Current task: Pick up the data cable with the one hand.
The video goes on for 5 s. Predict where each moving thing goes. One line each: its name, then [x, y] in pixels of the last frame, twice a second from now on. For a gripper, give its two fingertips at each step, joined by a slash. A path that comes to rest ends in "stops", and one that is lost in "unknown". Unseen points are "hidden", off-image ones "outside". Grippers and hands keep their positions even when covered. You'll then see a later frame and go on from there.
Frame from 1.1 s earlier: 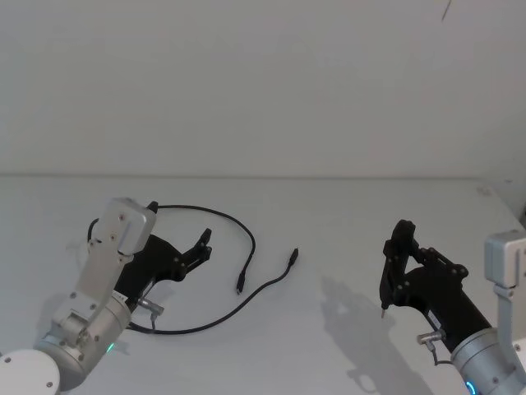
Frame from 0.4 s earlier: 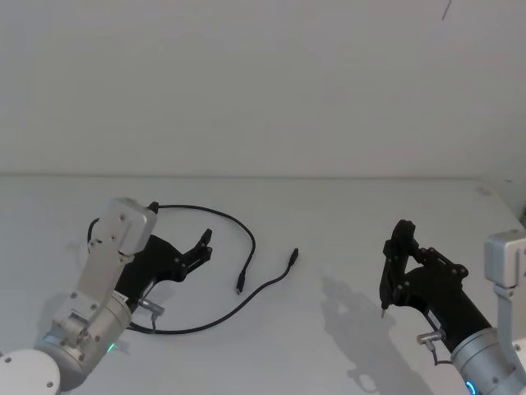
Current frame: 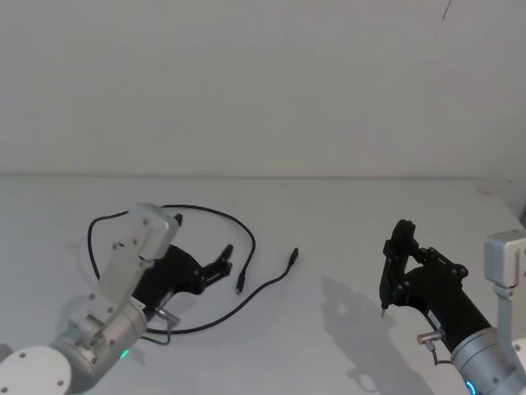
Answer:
black data cable: [191, 268] [191, 268] [191, 268] [191, 268] [191, 268] [191, 266] [191, 263] [186, 257] [183, 259] [184, 262] [185, 264]
black electric screwdriver: [394, 263] [394, 263] [394, 263] [394, 263] [394, 263] [394, 263] [394, 263] [394, 263] [386, 257] [366, 241] [346, 220]
left gripper: [179, 215]/[231, 245] [216, 253]/[265, 282] [226, 260]/[272, 286] [237, 261]/[276, 284] [249, 268]/[276, 284] [258, 268]/[273, 278] [264, 264]/[271, 269] [253, 251]/[260, 257] [241, 260]/[247, 267] [239, 270]/[245, 277] [239, 274]/[245, 281]
right gripper: [392, 242]/[409, 235] [392, 242]/[409, 235] [392, 241]/[409, 235] [392, 238]/[409, 232] [392, 238]/[409, 231] [392, 239]/[409, 233] [392, 242]/[409, 235] [392, 242]/[409, 235] [384, 236]/[401, 230] [363, 220]/[381, 214] [343, 200]/[360, 195]

